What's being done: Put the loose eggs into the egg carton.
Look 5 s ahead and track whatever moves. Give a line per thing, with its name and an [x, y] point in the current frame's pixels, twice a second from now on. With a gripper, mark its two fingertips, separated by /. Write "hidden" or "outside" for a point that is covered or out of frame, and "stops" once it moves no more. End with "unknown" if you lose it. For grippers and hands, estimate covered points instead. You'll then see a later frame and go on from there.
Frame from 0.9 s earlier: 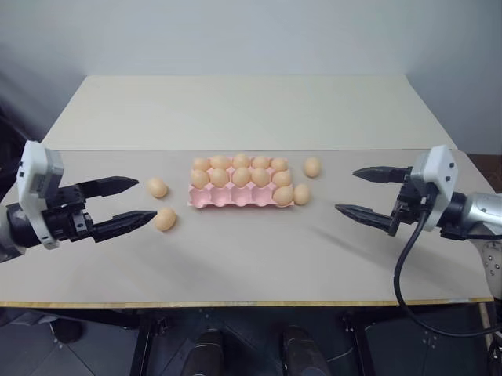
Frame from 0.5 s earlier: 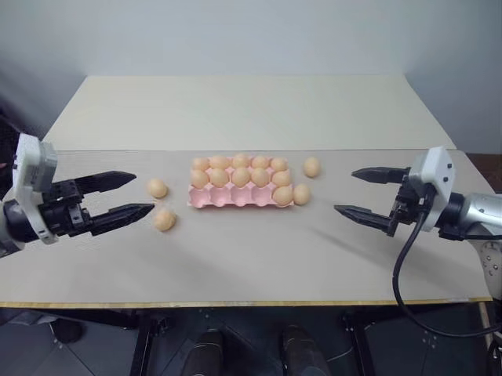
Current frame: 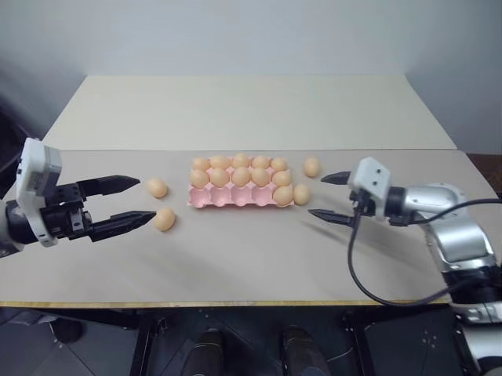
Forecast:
light brown egg: [302, 194] [301, 194] [317, 187] [272, 183] [258, 191] [258, 193] [258, 193] [256, 194] stops
light brown egg: [312, 167] [311, 167] [307, 166] [306, 166] [307, 166] [307, 166] [307, 166] [308, 166] [300, 148] [230, 172] [230, 183]
light brown egg: [165, 219] [165, 219] [161, 221] [161, 221] [161, 221] [161, 221] [161, 221] [158, 222] stops
light brown egg: [157, 187] [157, 187] [152, 189] [151, 190] [153, 189] [153, 189] [153, 189] [150, 190] stops
left gripper: [140, 181]/[158, 212] [143, 186]/[158, 218] [140, 185]/[158, 218] [141, 184]/[160, 217] [139, 186]/[157, 219] [132, 186]/[151, 218] [128, 184]/[146, 216] [129, 185]/[147, 217] [126, 185]/[145, 217] [127, 183]/[146, 215] [109, 184]/[129, 214]
right gripper: [320, 180]/[307, 211] [301, 183]/[290, 209] [321, 175]/[307, 198] [274, 171]/[264, 194] [284, 153]/[271, 185] [314, 155]/[298, 187] [333, 156]/[314, 182] [304, 153]/[294, 167] [300, 141]/[293, 152] [235, 165]/[224, 183] [283, 164]/[270, 188]

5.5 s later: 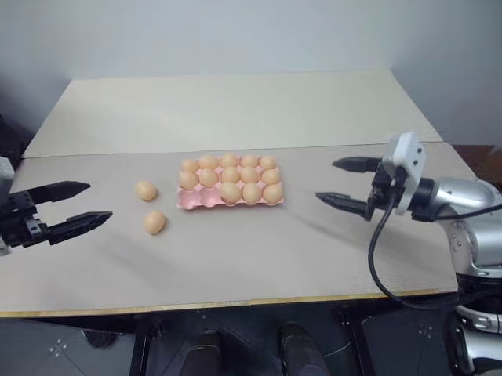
light brown egg: [251, 193] [256, 193] [258, 193] stops
light brown egg: [230, 193] [235, 192] [237, 192] stops
light brown egg: [154, 222] [158, 220] [160, 217] [163, 208] [212, 188] [218, 190] stops
light brown egg: [145, 190] [150, 189] [152, 188] [152, 188] [152, 188] hidden [155, 187] [155, 188] [155, 188] [158, 188] [175, 183]
left gripper: [90, 186]/[113, 213] [127, 198]/[153, 216] [150, 209]/[173, 219] [159, 201]/[178, 212] [208, 181]/[224, 194] [198, 159]/[219, 179] [131, 192]/[150, 218] [128, 195]/[147, 214] [143, 186]/[165, 196] [156, 181]/[178, 186] [173, 175]/[194, 186]
right gripper: [332, 164]/[315, 194] [332, 167]/[316, 197] [329, 167]/[312, 198] [329, 167]/[310, 198] [326, 162]/[305, 195] [326, 155]/[304, 189] [331, 169]/[315, 202] [330, 169]/[315, 202] [327, 164]/[312, 197] stops

